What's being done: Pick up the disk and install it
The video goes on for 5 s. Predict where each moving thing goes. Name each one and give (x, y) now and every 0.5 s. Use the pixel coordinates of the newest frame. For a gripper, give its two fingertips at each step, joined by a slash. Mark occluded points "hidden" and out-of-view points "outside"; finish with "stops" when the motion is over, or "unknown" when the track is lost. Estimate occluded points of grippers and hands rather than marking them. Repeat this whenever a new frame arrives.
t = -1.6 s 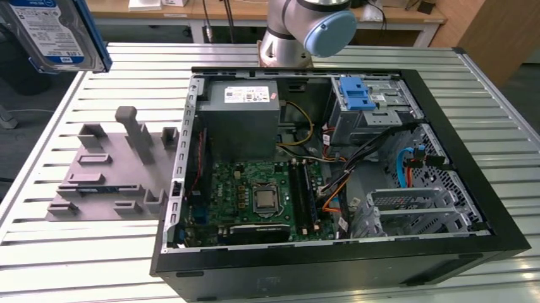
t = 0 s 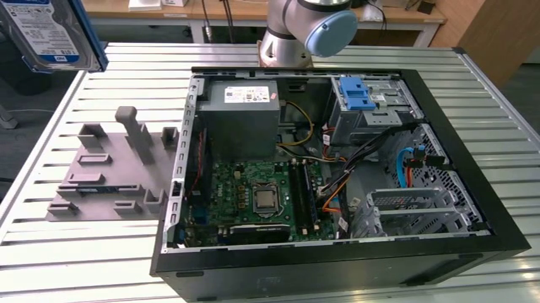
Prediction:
hard disk in blue caddy: (41, 18) (39, 21) (38, 24) (38, 25) (39, 26) (43, 26) (46, 26) (50, 26) (54, 27) (57, 27) (60, 27)

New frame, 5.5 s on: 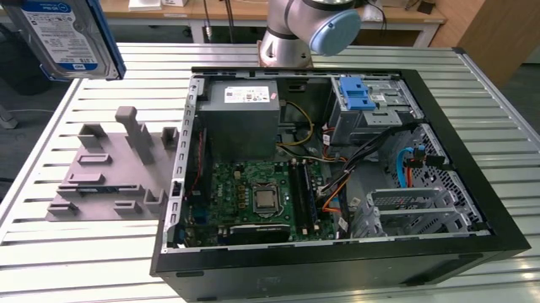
hard disk in blue caddy: (62, 27) (66, 27) (70, 27) (74, 28) (76, 29) (73, 33) (72, 37) (74, 40) (76, 43) (77, 45) (78, 48)
robot gripper: (10, 3)/(15, 0) (14, 4)/(19, 0) (18, 5)/(23, 0) (23, 5)/(28, 1) (26, 6)/(31, 1) (22, 10)/(27, 4) (20, 14)/(25, 8) (23, 19)/(28, 12) (25, 21)/(30, 14) (25, 23)/(30, 16) (26, 26)/(31, 19)

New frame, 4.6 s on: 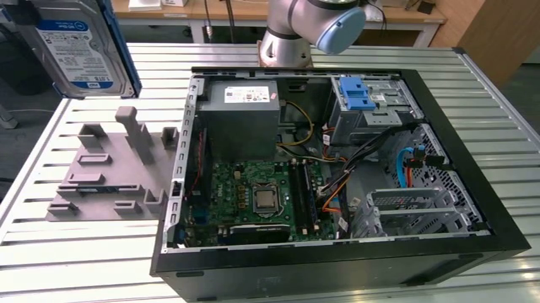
hard disk in blue caddy: (77, 45) (78, 48) (80, 51) (85, 54) (90, 57) (95, 61) (101, 63) (113, 64) (126, 63) (138, 63) (148, 63)
robot gripper: (25, 24)/(30, 17) (26, 27)/(31, 19) (29, 30)/(34, 22) (35, 33)/(40, 26) (41, 37)/(45, 29) (46, 40)/(51, 32) (53, 43)/(58, 35) (67, 44)/(71, 35) (81, 44)/(85, 35) (94, 44)/(98, 36) (106, 44)/(110, 36)

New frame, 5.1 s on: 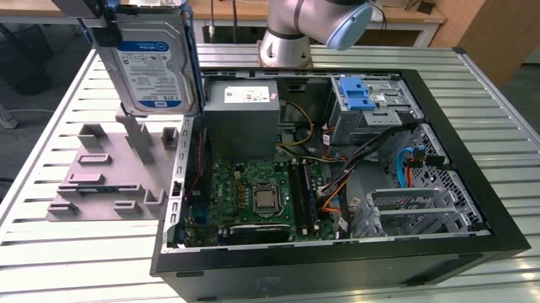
hard disk in blue caddy: (150, 63) (157, 63) (163, 62) (167, 61) (170, 61) (173, 61) (181, 61) (190, 61) (200, 61) (208, 61) (215, 61)
robot gripper: (109, 45)/(112, 36) (117, 44)/(120, 36) (124, 44)/(128, 35) (129, 43)/(132, 35) (132, 43)/(136, 35) (136, 43)/(139, 35) (145, 43)/(148, 35) (155, 43)/(158, 35) (165, 44)/(168, 35) (174, 44)/(177, 36) (182, 45)/(184, 36)

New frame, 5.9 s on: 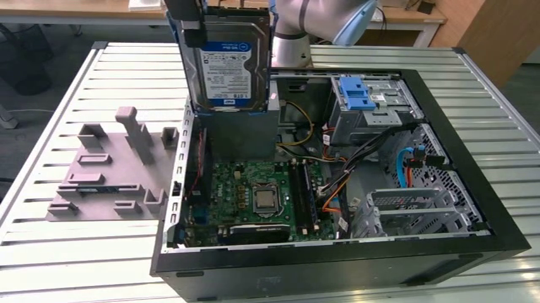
hard disk in blue caddy: (228, 61) (229, 62) (232, 62) (236, 62) (240, 62) (247, 62) (254, 62) (262, 62) (269, 62) (276, 62) (281, 62)
robot gripper: (197, 45)/(198, 37) (198, 46)/(200, 38) (201, 47)/(202, 38) (204, 47)/(206, 39) (210, 47)/(212, 39) (217, 47)/(218, 39) (224, 47)/(225, 39) (233, 47)/(234, 39) (242, 47)/(243, 39) (250, 47)/(250, 39) (256, 47)/(256, 39)

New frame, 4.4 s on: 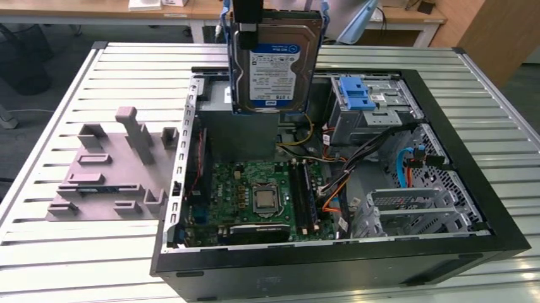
hard disk in blue caddy: (275, 62) (280, 62) (284, 62) (287, 63) (289, 63) (290, 63) (290, 63) (290, 66) (291, 70) (296, 71) (299, 72)
robot gripper: (249, 47)/(249, 39) (255, 47)/(255, 39) (259, 47)/(259, 39) (262, 48)/(262, 39) (265, 48)/(265, 39) (266, 48)/(266, 40) (266, 48)/(266, 40) (266, 51)/(266, 42) (267, 56)/(267, 47) (272, 57)/(272, 49) (275, 58)/(275, 50)

